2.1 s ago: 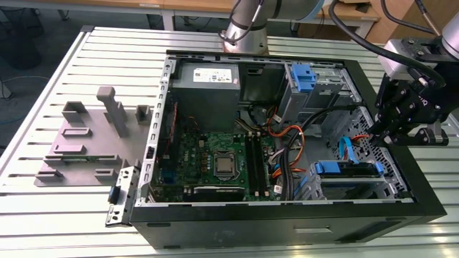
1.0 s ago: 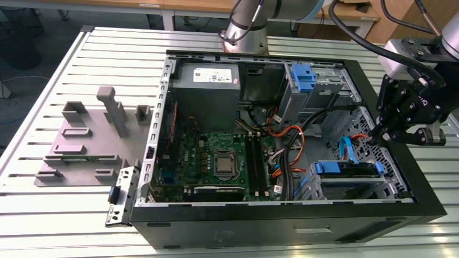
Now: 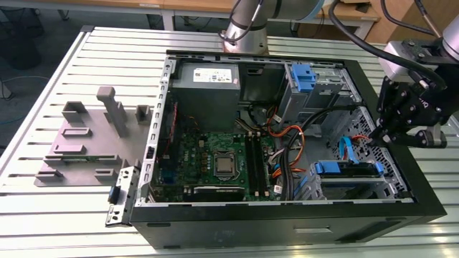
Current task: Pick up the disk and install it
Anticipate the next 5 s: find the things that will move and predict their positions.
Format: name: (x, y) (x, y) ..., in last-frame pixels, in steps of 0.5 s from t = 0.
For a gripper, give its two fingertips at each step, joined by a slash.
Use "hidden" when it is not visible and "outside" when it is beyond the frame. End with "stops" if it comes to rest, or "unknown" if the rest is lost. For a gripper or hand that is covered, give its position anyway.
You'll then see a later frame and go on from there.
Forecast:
black power connector with orange wires: (372, 140) (371, 143) (371, 147) (372, 151) (373, 154) (374, 157) (374, 159) stops
black robot gripper: (369, 137)/(372, 144) (369, 140)/(371, 148) (369, 143)/(371, 151) (370, 147)/(372, 155) (371, 151)/(373, 159) (372, 153)/(374, 161) (373, 155)/(374, 163) stops

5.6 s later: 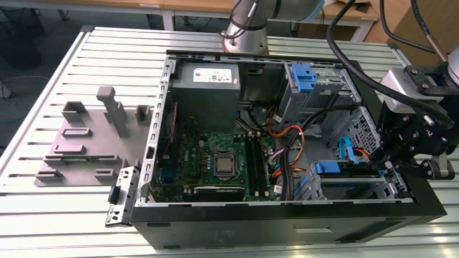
black robot gripper: (372, 158)/(373, 166) (370, 158)/(372, 166) (368, 158)/(371, 166) (367, 158)/(370, 166) (366, 157)/(369, 165) stops

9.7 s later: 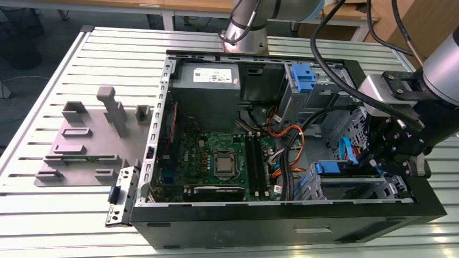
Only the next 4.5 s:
black robot gripper: (359, 158)/(361, 166) (358, 157)/(362, 166) (359, 156)/(364, 166) (362, 153)/(367, 163) (365, 150)/(370, 160) (365, 148)/(371, 158) (364, 145)/(370, 156) (361, 141)/(368, 151) (359, 136)/(365, 146) (356, 130)/(363, 140)

